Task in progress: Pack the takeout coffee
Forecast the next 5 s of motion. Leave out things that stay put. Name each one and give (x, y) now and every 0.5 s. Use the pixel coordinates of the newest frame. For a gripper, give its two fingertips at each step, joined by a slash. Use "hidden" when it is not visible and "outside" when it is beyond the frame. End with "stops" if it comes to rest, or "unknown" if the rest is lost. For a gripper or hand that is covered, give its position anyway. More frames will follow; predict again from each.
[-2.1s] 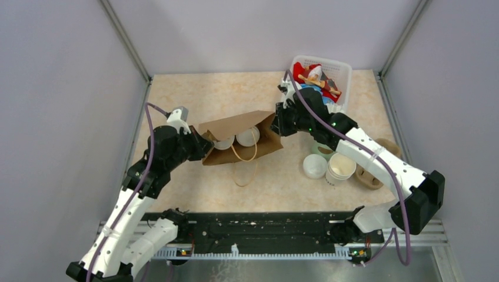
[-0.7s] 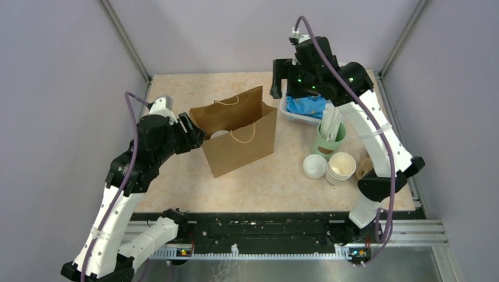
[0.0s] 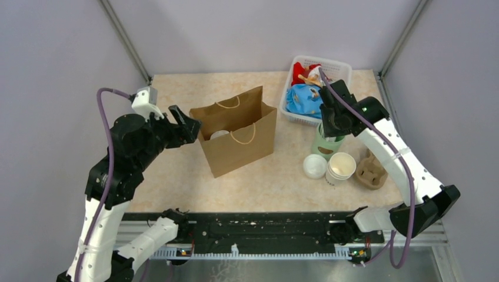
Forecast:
white wrapped straw: (331, 122) (331, 122) (327, 120) (305, 106) (284, 92) (291, 83) (271, 95) (266, 99) (261, 101) (264, 117) (269, 117)
robot's left gripper: (181, 125)/(201, 121) (179, 127)/(198, 123) (178, 129)/(197, 124) (176, 127)/(196, 122) (173, 128)/(192, 123) stops
robot's right gripper: (330, 132)/(337, 131) (334, 133)/(337, 132) (337, 129)/(338, 129) (345, 85)/(345, 85) (301, 74)/(301, 74) (289, 71)/(289, 71) (270, 78)/(270, 78) (272, 77)/(272, 77) (263, 87)/(263, 87) (289, 114)/(302, 110) (301, 129)/(316, 126)

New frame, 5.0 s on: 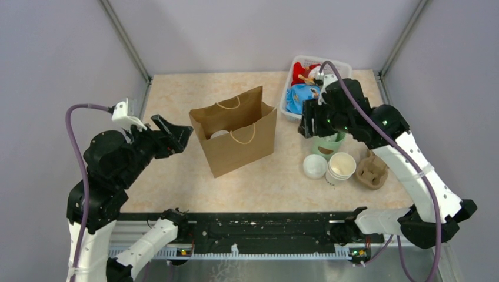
white wrapped straw: (334, 123) (334, 123) (334, 123) (334, 123) (334, 123) (334, 123) (334, 123) (334, 122) (303, 99) (264, 103) (242, 115)
robot's right gripper: (300, 128)/(315, 125) (273, 105)/(279, 104) (273, 92)/(273, 92) (255, 111)/(270, 102) (305, 121)/(326, 116) (318, 143)/(335, 140) (322, 132)/(331, 131) (330, 125)/(330, 125) (325, 79)/(325, 79) (283, 85)/(283, 85) (237, 113)/(241, 111)

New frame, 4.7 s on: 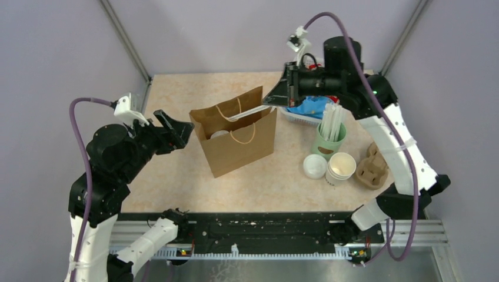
white wrapped straw: (271, 113) (271, 113) (271, 113) (270, 112) (258, 113) (235, 123) hidden hidden hidden hidden hidden
white wrapped straw: (249, 112) (236, 118) (231, 120) (231, 120) (231, 120) (231, 120) (231, 120) (230, 122) (226, 125) (221, 125) (217, 124)
robot's left gripper: (173, 127)/(192, 123) (171, 127)/(190, 122) (169, 128)/(189, 124) (169, 128)/(189, 123) (169, 128)/(189, 123) (168, 128)/(188, 124) (164, 131)/(184, 126) stops
robot's right gripper: (262, 101)/(262, 101) (252, 94)/(263, 94) (278, 93)/(289, 92) (276, 100)/(276, 100) (266, 91)/(266, 91) (232, 102)/(232, 102) (247, 98)/(255, 100) (234, 125)/(243, 122) (228, 116)/(237, 113) (229, 108)/(230, 108) (233, 110)/(238, 111)

